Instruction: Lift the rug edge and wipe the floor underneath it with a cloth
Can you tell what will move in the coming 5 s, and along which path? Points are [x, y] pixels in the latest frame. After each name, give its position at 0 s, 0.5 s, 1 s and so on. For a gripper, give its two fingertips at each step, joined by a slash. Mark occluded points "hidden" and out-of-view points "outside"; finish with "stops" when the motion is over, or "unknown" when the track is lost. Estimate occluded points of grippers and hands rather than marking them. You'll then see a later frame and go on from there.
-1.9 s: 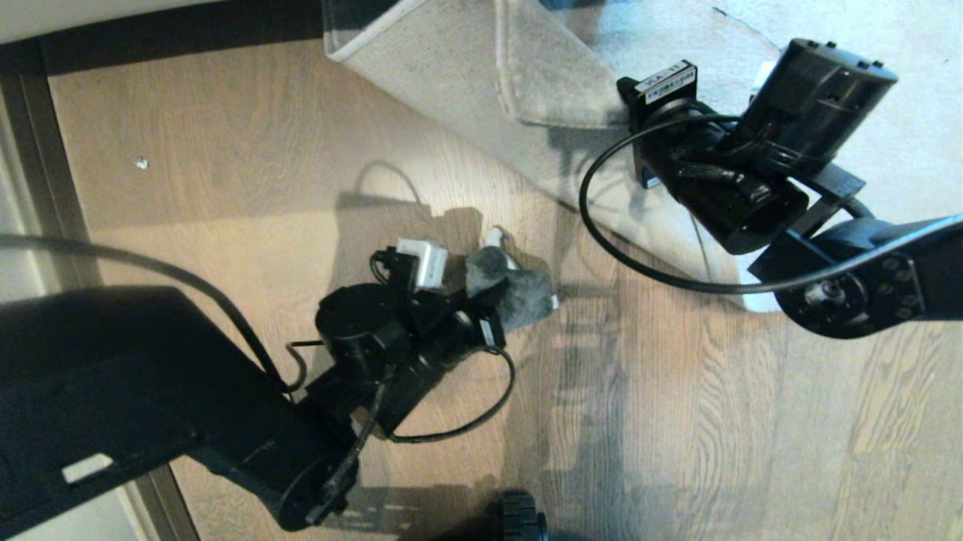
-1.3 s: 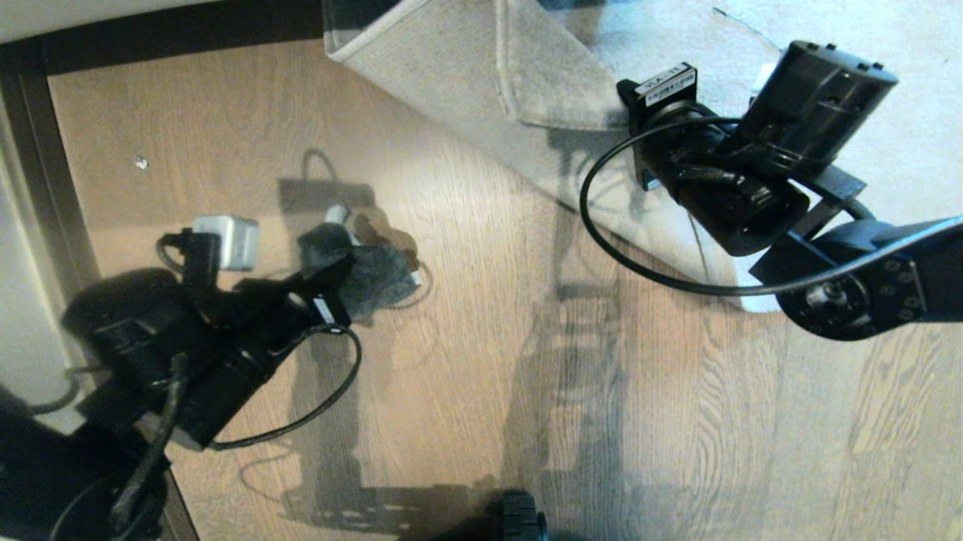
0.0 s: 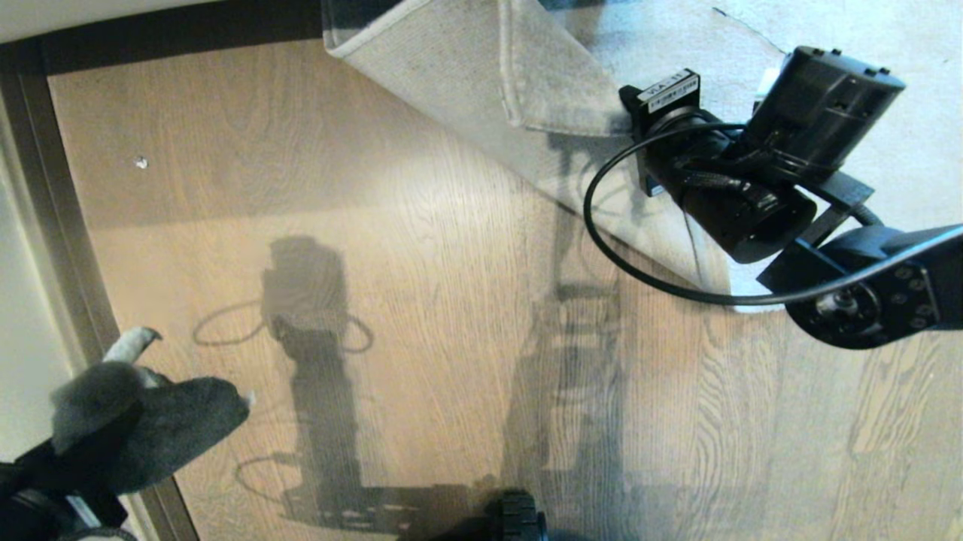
dark grey cloth: [147, 418] [142, 514] [126, 520] [110, 521] [98, 521] stops
robot's left gripper: [125, 410]/[137, 410] outside outside outside stops
robot's right gripper: [616, 104]/[618, 116] [619, 98]/[621, 110] [616, 109]/[618, 120] [612, 124]/[615, 135] [614, 131]/[617, 142] [631, 117]/[631, 130] [638, 111]/[637, 126] [626, 142]/[625, 155] [617, 158]/[616, 171] [611, 171]/[611, 183] [608, 184]/[607, 212]

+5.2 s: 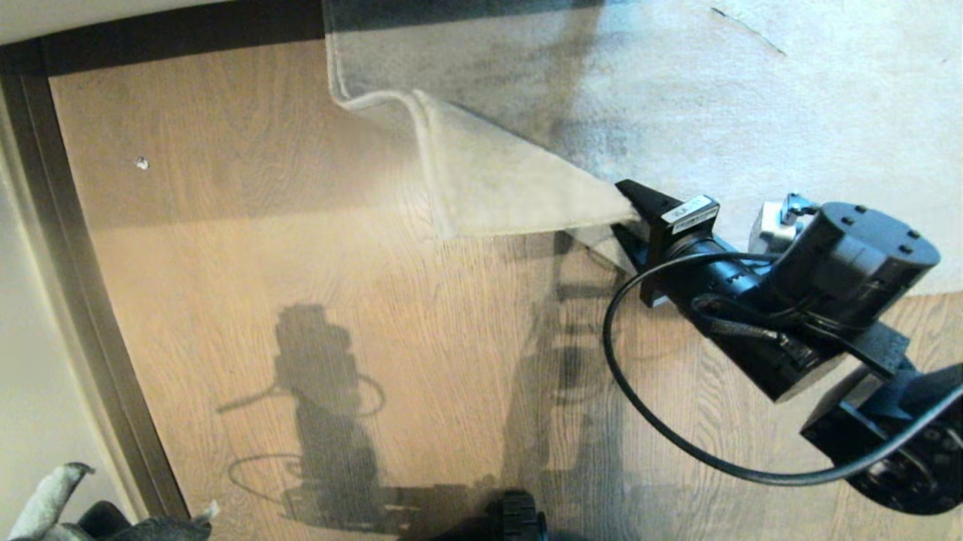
light grey rug: [668, 134] [645, 151] [640, 158] stops
robot's right gripper: [603, 188]/[601, 228] [578, 198]/[577, 254] [529, 242]/[534, 305] [486, 288]/[501, 343] [516, 303]/[524, 329] [528, 283]/[528, 284] [511, 282]/[511, 284] [504, 303]/[504, 304] [509, 305]/[510, 306] [550, 272]/[550, 273] [597, 309]/[598, 309]

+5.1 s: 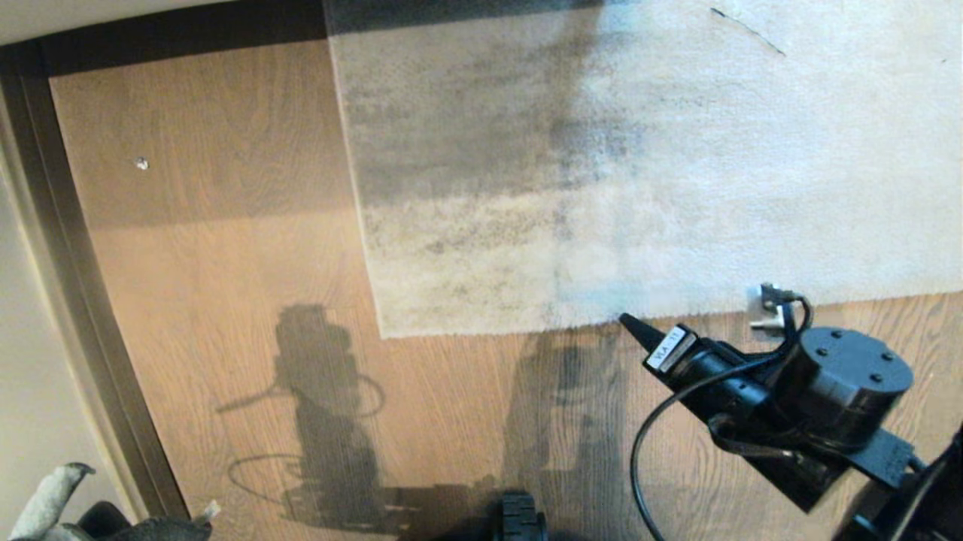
robot's right gripper: [606, 317]/[606, 318] [708, 348]/[710, 348] [861, 373]/[863, 373] outside outside outside outside outside outside outside outside

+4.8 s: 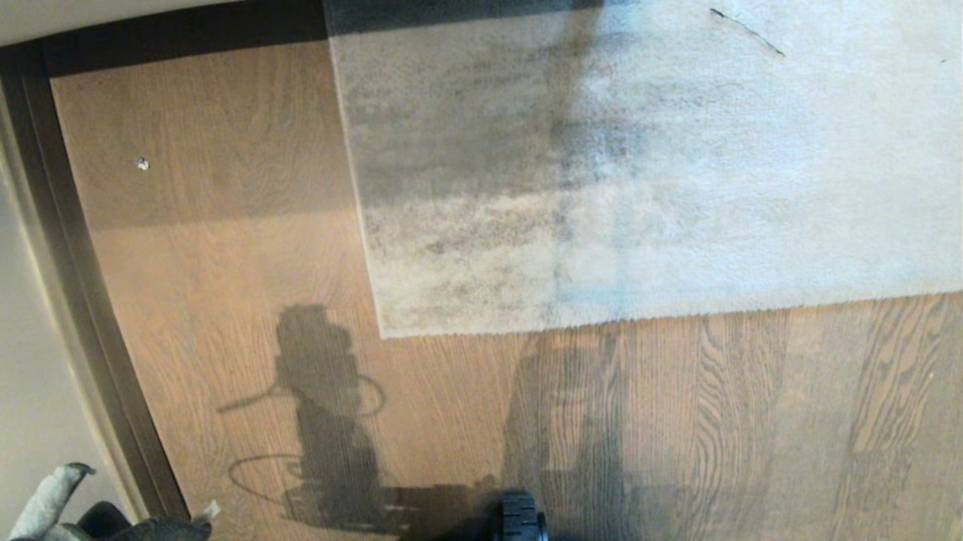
light grey rug: [643, 159] [644, 160] [645, 161] [661, 173] [678, 188] [695, 202] [700, 213] [704, 223] [709, 236] [711, 247] [712, 254]

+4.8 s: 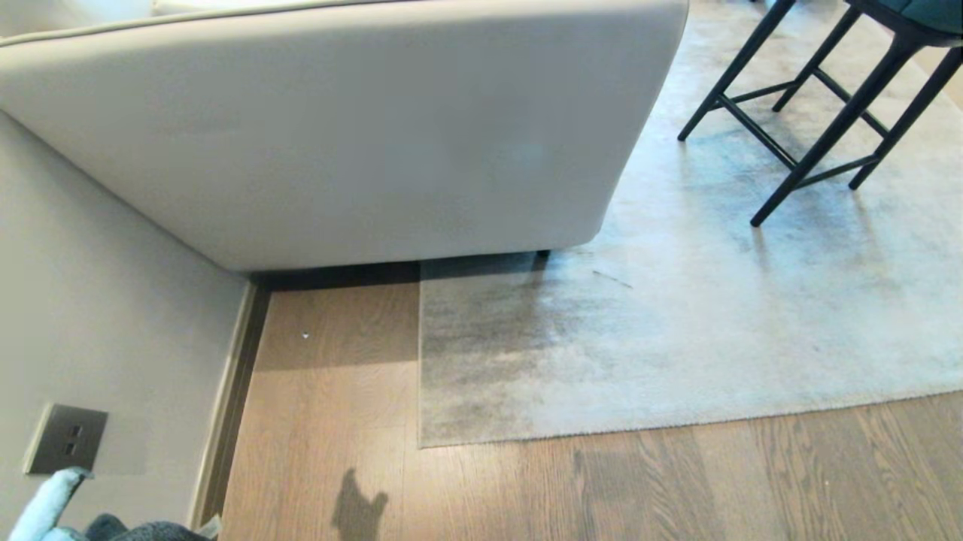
dark grey cloth: [98, 521] [98, 521] [98, 521] [98, 521] [95, 520] [91, 518] [87, 515] [95, 517] [103, 519] [112, 518] [161, 485]
light grey rug: [712, 254] [712, 254] [712, 254] [712, 254] [709, 244] [706, 233] [703, 221] [699, 210] [694, 198] [682, 186] [682, 185]
robot's left gripper: outside outside outside outside outside outside outside outside outside outside [122, 508]/[134, 509]

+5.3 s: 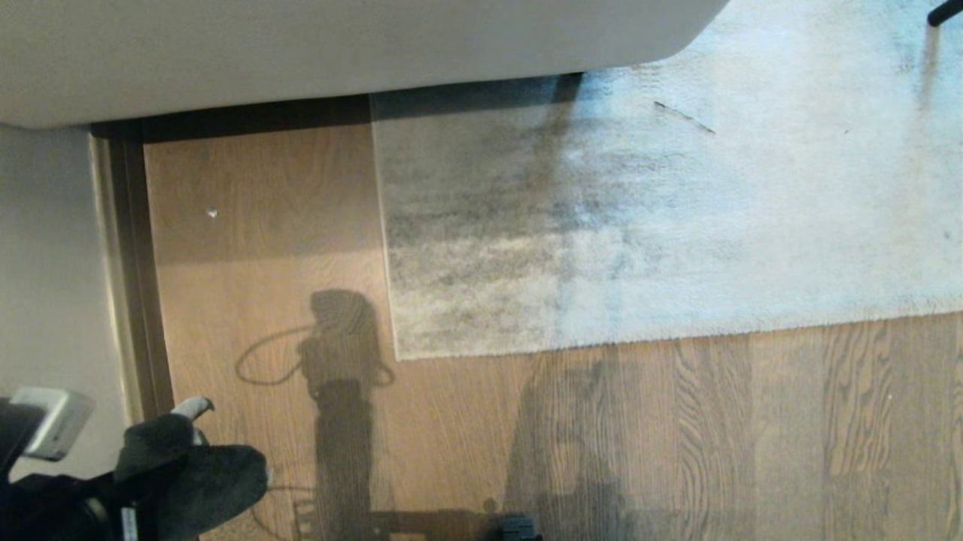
dark grey cloth: [188, 467] [248, 421] [308, 374] [301, 351] [265, 328] [244, 331] [247, 334] [246, 333] [243, 330] stops
robot's left gripper: [172, 458]/[182, 458] [262, 378]/[270, 378] [300, 358]/[306, 359] [279, 334]/[285, 335] [227, 312]/[234, 313] [205, 319]/[212, 320] [193, 319]/[238, 322] [189, 312]/[250, 316] [178, 317]/[249, 323] [156, 332]/[216, 335] [130, 340]/[133, 340]

